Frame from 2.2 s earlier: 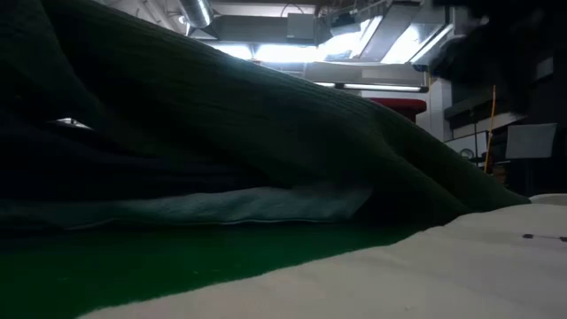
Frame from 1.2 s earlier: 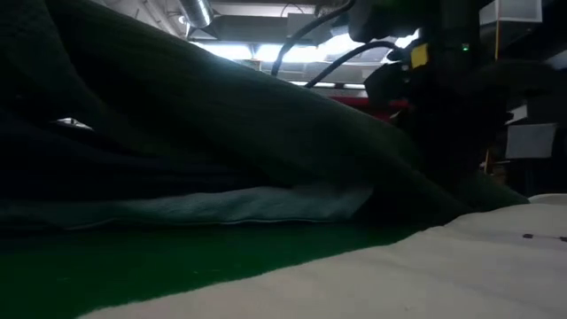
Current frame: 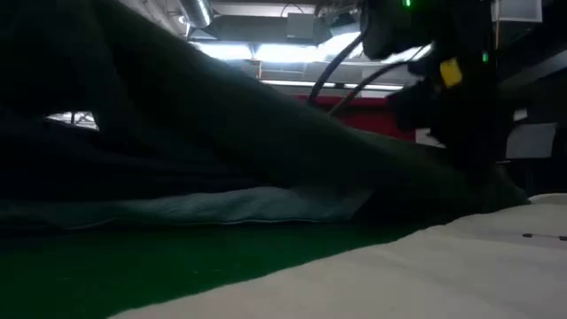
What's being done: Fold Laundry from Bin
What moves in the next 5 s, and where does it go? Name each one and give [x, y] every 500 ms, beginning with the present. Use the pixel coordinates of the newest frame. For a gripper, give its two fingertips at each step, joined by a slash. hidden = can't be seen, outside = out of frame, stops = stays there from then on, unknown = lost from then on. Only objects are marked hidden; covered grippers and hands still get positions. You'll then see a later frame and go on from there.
dark green crinkled garment: [221, 120] [247, 116] [273, 112] [283, 122] [283, 140] [283, 154] [283, 159] stops

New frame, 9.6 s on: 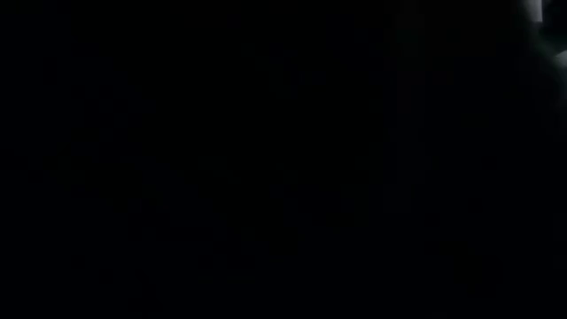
dark green crinkled garment: [282, 159] [282, 159] [282, 159] [280, 160] [273, 163] [273, 163] [273, 163] [273, 163] [267, 167] [257, 173] [257, 173]

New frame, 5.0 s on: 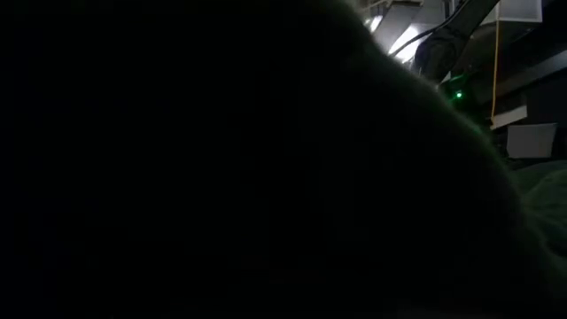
right gripper: [478, 197]/[485, 197] [490, 185]/[499, 185] [492, 162]/[501, 161] [479, 102]/[501, 92] outside outside outside outside outside outside outside

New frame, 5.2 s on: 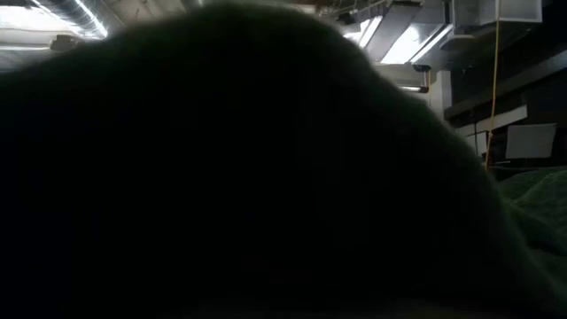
dark green crinkled garment: [259, 183] [259, 193] [252, 217] [272, 167] [283, 131] [262, 140] [243, 156] [234, 165] [227, 170] stops
left gripper: outside outside outside outside outside [32, 16]/[39, 16] [37, 26]/[44, 25] [47, 48]/[55, 47] [53, 52]/[63, 51] outside outside
right gripper: outside outside outside outside outside [535, 124]/[543, 125] [532, 144]/[540, 146] [513, 158]/[522, 159] [509, 149]/[526, 154] [522, 146]/[532, 152] [548, 165]/[557, 169]

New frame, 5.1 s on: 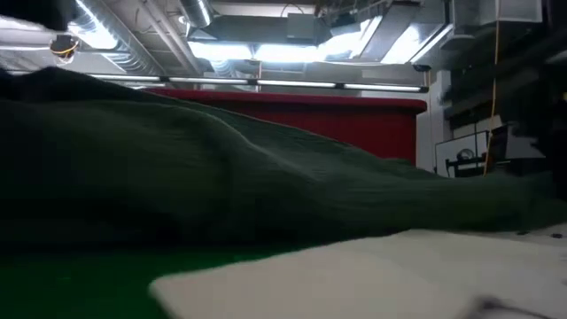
left gripper: outside outside outside outside outside outside [145, 34]/[157, 33] [125, 100]/[144, 98] [122, 117]/[136, 115] [143, 100]/[151, 99] [168, 68]/[176, 68]
right gripper: [554, 170]/[563, 174] outside outside outside outside [501, 99]/[514, 102] [439, 69]/[450, 71] [415, 69]/[426, 71] [413, 67]/[425, 71] [403, 59]/[413, 63] [391, 50]/[397, 50]

